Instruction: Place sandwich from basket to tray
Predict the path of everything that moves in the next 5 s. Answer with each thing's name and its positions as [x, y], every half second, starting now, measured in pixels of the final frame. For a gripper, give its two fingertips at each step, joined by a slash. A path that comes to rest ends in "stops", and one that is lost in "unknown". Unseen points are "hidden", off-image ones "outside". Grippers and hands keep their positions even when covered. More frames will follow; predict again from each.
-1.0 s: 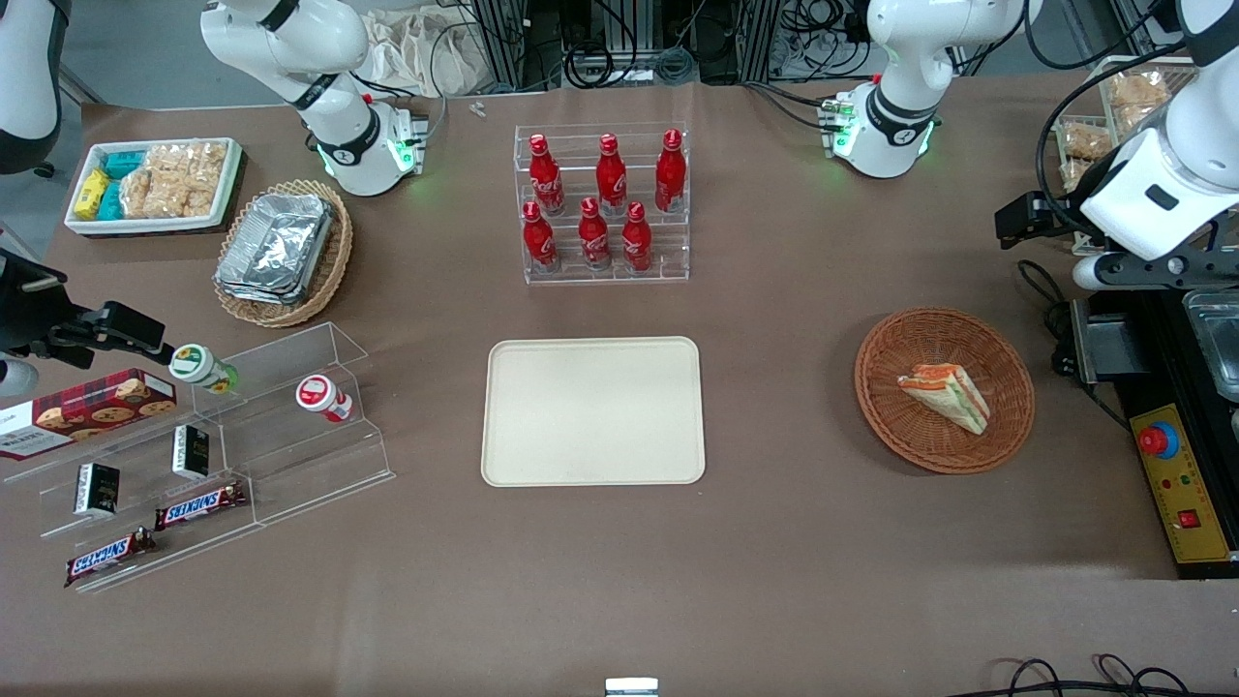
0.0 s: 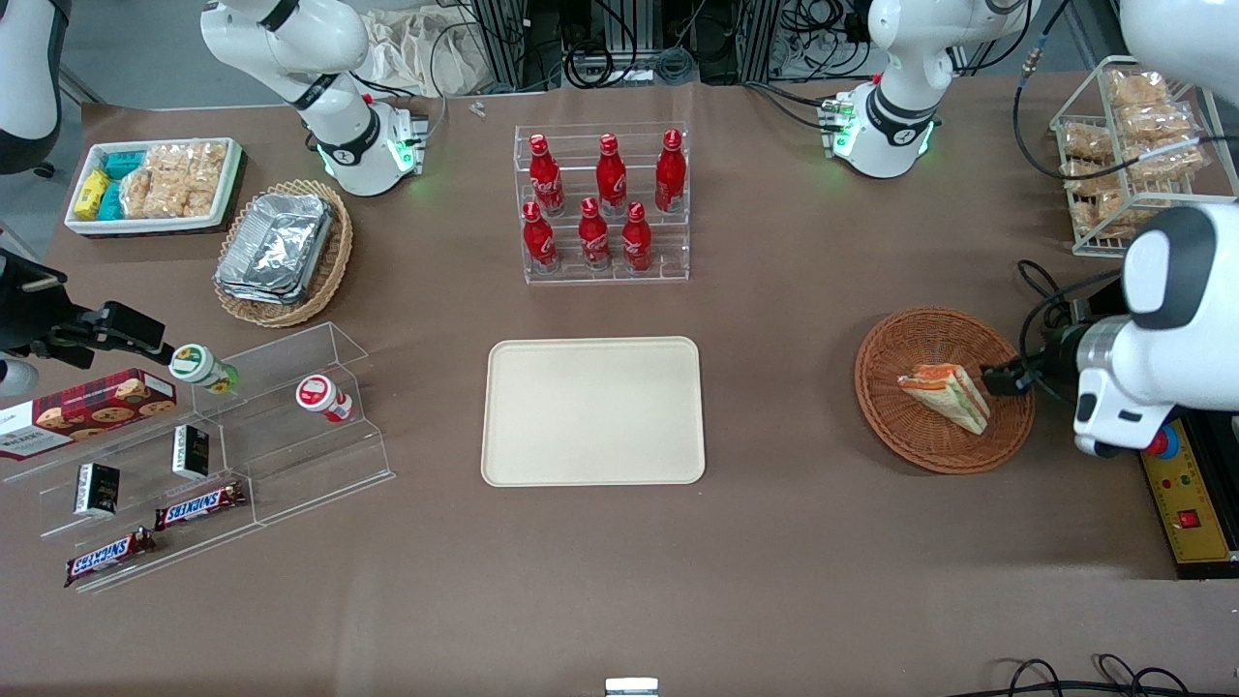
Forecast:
wrapped triangular sandwich: [947, 395] [947, 395] [948, 395] [931, 379] [856, 366] [741, 385] [686, 395] stops
gripper: [987, 374]/[1041, 340] [938, 395]/[977, 358] [934, 396]/[960, 368] [955, 387]/[966, 374] [830, 338]/[839, 335] [693, 349]/[703, 348] [682, 374]/[691, 374] [664, 384]/[700, 386] [682, 385]/[740, 377] [809, 344]/[875, 330] [949, 314]/[1021, 299]

